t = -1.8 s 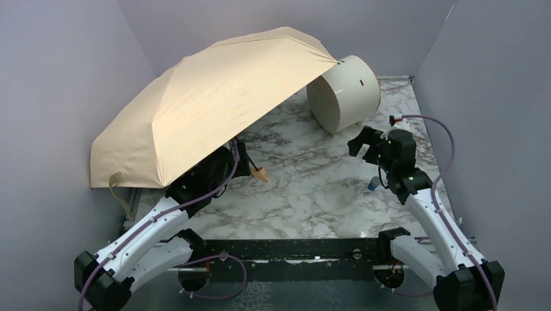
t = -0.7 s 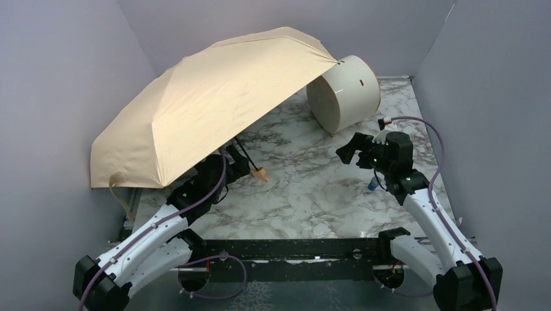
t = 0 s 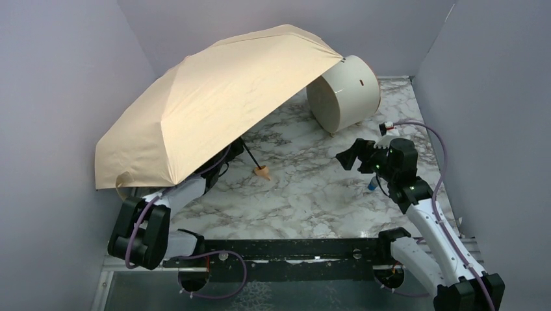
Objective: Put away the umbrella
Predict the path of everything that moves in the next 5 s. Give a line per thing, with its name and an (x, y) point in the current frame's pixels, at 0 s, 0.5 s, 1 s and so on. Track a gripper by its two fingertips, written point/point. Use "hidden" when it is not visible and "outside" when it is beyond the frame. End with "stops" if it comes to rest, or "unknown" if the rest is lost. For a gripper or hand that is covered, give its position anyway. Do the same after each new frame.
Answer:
beige umbrella with black lining: (214, 107) (219, 107) (219, 107) (221, 104) (229, 87) (252, 49) (295, 60) (303, 67) (304, 71) stops
robot's left gripper: (228, 149)/(241, 141) (230, 143)/(244, 137) (240, 137)/(252, 132) (249, 132)/(250, 132) (250, 121)/(250, 121) (265, 95)/(265, 95) (294, 99)/(294, 99) (297, 106)/(297, 107) (297, 110)/(297, 110) (296, 109)/(298, 110) (292, 102)/(300, 111)
robot's right gripper: (338, 155)/(358, 156) (338, 157)/(358, 158) (338, 159)/(358, 160) (338, 159)/(358, 161) (337, 156)/(356, 158) (333, 144)/(349, 143) (327, 109)/(337, 107) (302, 84)/(311, 78) (293, 65)/(302, 61) (293, 57)/(294, 56) (294, 47)/(296, 47)

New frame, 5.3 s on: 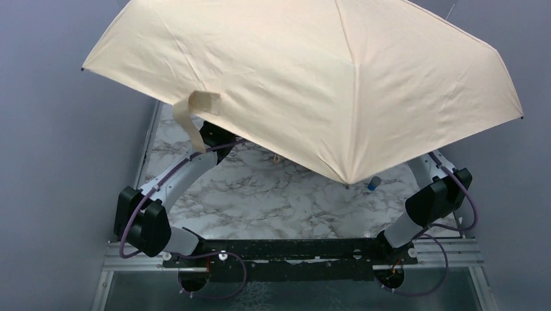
beige umbrella with black lining: (307, 76) (310, 93) (313, 104) (311, 114) (288, 93) (286, 55) (293, 34) (293, 35) (293, 36) (294, 36) (291, 53)
robot's left gripper: (293, 102)/(302, 112) (295, 87)/(302, 102) (316, 91)/(318, 99) (319, 95)/(319, 95) (303, 68)/(303, 68) (294, 71)/(294, 71) (293, 81)/(294, 81) stops
robot's right gripper: (292, 40)/(293, 39) (292, 41)/(291, 40) (298, 43)/(296, 42) (303, 50)/(299, 43) (302, 51)/(304, 39) (298, 47)/(304, 36) (290, 32)/(298, 27) (296, 9)/(303, 10) outside/(302, 2) outside outside

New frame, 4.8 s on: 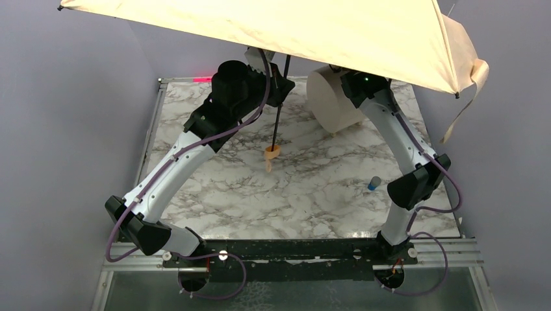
beige umbrella with black lining: (294, 35) (286, 81) (292, 72) (293, 73) (286, 86) (306, 65) (349, 57) (351, 50) (243, 76) (260, 58) (268, 56)
robot's left gripper: (293, 82)/(293, 82) (290, 99)/(290, 99) (279, 85)/(292, 92) (288, 107)/(299, 116) (293, 117)/(294, 117) (299, 118)/(299, 118) (291, 117)/(291, 117) (269, 92)/(270, 92) (254, 81)/(255, 81) (227, 87)/(250, 97) (235, 124)/(261, 135)
robot's right gripper: outside (283, 17)/(286, 17) (269, 29)/(271, 29) (274, 22)/(275, 22) (278, 22)/(279, 22) (291, 45)/(292, 44) (294, 46)/(296, 46) (268, 24)/(271, 23) (238, 76)/(240, 74) (244, 64)/(247, 64) (250, 57)/(253, 57)

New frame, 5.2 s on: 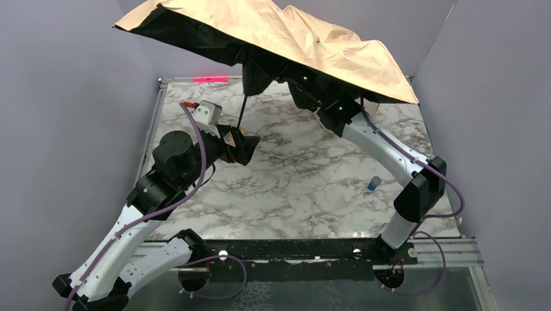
beige umbrella with black lining: (270, 55) (272, 54) (268, 67) (262, 85) (259, 96) (264, 107) (279, 137) (287, 146) (292, 151) (300, 159) (301, 164)
robot's left gripper: (233, 127)/(258, 137) (238, 135)/(246, 137) (240, 125)/(246, 126) (239, 120)/(246, 121) (217, 114)/(243, 118) (219, 109)/(241, 117) (227, 137)/(248, 143) (218, 149)/(244, 154) (216, 149)/(243, 151) (227, 136)/(254, 140) (256, 123)/(280, 135)
robot's right gripper: (251, 56)/(253, 57) (252, 56)/(254, 57) (250, 73)/(252, 74) (241, 108)/(244, 109) (235, 126)/(237, 127) (244, 129)/(244, 130) (250, 165)/(252, 166) (251, 158)/(253, 159) (260, 178)/(271, 183) (266, 178)/(280, 183) (278, 189)/(294, 193)

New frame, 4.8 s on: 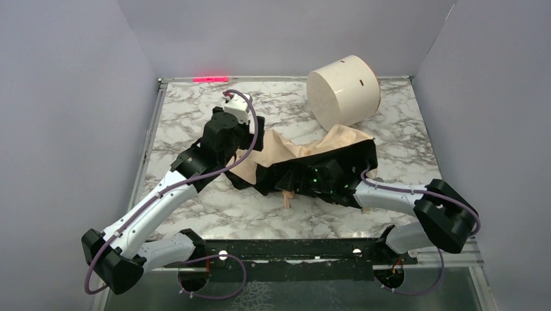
robot's left gripper: (237, 124)/(264, 131) (285, 131)/(297, 155) (284, 146)/(294, 171) (294, 148)/(295, 149) (289, 132)/(289, 132) (286, 126)/(286, 126) (286, 128)/(286, 128) (278, 132)/(296, 148) (251, 129)/(274, 141) (261, 155)/(276, 160) (287, 161)/(297, 165)
robot's right gripper: (277, 185)/(292, 190) (276, 188)/(290, 190) (274, 189)/(289, 191) (274, 189)/(288, 191) (281, 191)/(297, 196) (285, 189)/(301, 194) (307, 183)/(323, 182) (329, 152)/(347, 150) (313, 144)/(335, 143) (314, 160)/(329, 160) (297, 161)/(307, 162)

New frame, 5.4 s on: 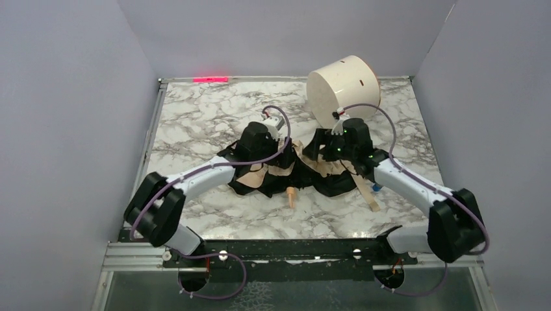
robot's left gripper: (275, 151)/(294, 158) (231, 157)/(254, 156) (229, 176)/(250, 172) (254, 170)/(270, 170) (267, 161)/(286, 164) (235, 121)/(255, 123) (240, 130)/(246, 130) (250, 143)/(253, 143) (262, 161)/(263, 161) (287, 159)/(288, 159) (267, 132)/(275, 133)
robot's right gripper: (302, 151)/(318, 151) (338, 146)/(354, 149) (342, 162)/(350, 164) (318, 178)/(324, 179) (305, 178)/(313, 180) (334, 167)/(343, 168) (360, 163)/(362, 163) (351, 179)/(352, 179) (334, 180)/(334, 180) (304, 188)/(305, 188) (300, 189)/(304, 189)

